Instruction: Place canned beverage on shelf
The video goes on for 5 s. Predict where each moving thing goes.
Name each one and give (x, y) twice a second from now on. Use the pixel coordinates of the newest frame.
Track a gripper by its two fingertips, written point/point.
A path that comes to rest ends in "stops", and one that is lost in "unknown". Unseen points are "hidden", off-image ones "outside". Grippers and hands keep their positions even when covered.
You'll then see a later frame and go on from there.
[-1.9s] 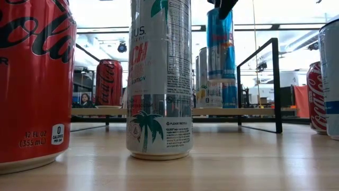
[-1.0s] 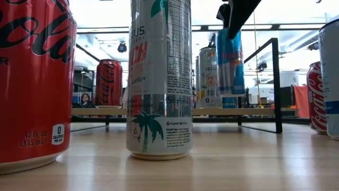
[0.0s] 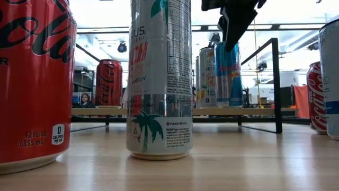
blue and silver Red Bull can: (229, 74) (229, 74) (229, 74) (230, 74) (237, 74) (241, 75) (242, 75) (242, 75) (242, 75) (239, 76) (238, 77)
robot's right gripper: (229, 49)/(225, 53) (229, 38)/(226, 44) (206, 27)/(206, 31) (208, 49)/(208, 49) (223, 53)/(223, 53) (224, 50)/(224, 50) (233, 21)/(233, 21) (247, 25)/(247, 25) (249, 44)/(249, 44) (239, 48)/(239, 48) (237, 51)/(237, 52)

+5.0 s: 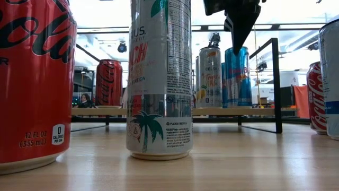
robot's right gripper: (237, 51)/(237, 52) (239, 51)/(239, 51) (237, 53)/(237, 53) (235, 57)/(235, 57) (238, 55)/(238, 55) (242, 67)/(242, 67) (243, 69)/(243, 69) (246, 63)/(246, 63) (238, 53)/(238, 53) (230, 39)/(230, 40) (234, 53)/(234, 53)

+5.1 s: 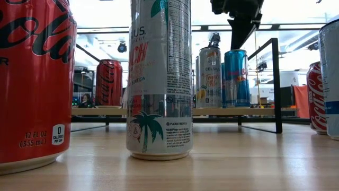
robot's right gripper: (234, 54)/(234, 54) (233, 54)/(233, 54) (231, 43)/(231, 43) (236, 51)/(236, 51) (233, 54)/(233, 54) (243, 57)/(243, 57) (241, 58)/(241, 58) (242, 67)/(242, 67) (241, 68)/(241, 68) (243, 63)/(243, 63) (233, 3)/(233, 3)

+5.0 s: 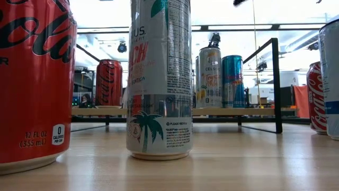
red Coca-Cola Zero can: (28, 82) (28, 82) (28, 82) (28, 82) (28, 82) (28, 82) (28, 82) (28, 82) (27, 74) (36, 41) (99, 25)
robot's left gripper: outside outside outside (83, 1)/outside outside (84, 4)/outside (76, 18)/outside (76, 44)/outside (69, 55)/(30, 20) (67, 16)/outside (119, 13)/outside
robot's right gripper: (233, 3)/(233, 3) outside outside outside outside outside stops

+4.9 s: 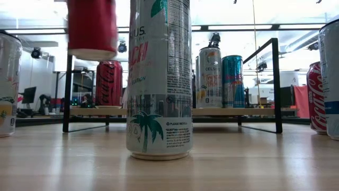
red Coca-Cola Zero can: (92, 18) (125, 51) (130, 73) (136, 76) stops
robot's left gripper: (111, 6)/outside (137, 43)/(131, 35) (140, 61)/(137, 55) (143, 63)/(144, 58) (142, 69)/(145, 64) (141, 69)/(143, 64) (140, 40)/(141, 30) (129, 0)/outside outside outside outside
robot's right gripper: outside outside outside outside outside outside outside outside (164, 10)/(164, 10) (161, 51)/(161, 51) (160, 72)/(161, 72)

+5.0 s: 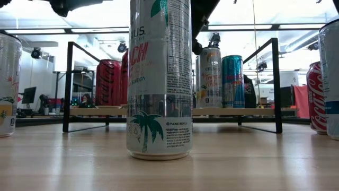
red Coca-Cola Zero can: (136, 77) (135, 77) (121, 77) (110, 77) (104, 78) (98, 78) stops
robot's left gripper: outside outside outside outside outside outside outside outside outside (102, 26)/(103, 25) (97, 48)/(97, 48)
robot's right gripper: (160, 72)/(161, 72) (155, 73)/(155, 73) (150, 68)/(150, 68) (130, 75)/(130, 75) (120, 70)/(120, 70) (116, 67)/(117, 67) (118, 67)/(118, 67) (144, 18)/(144, 18) outside outside outside

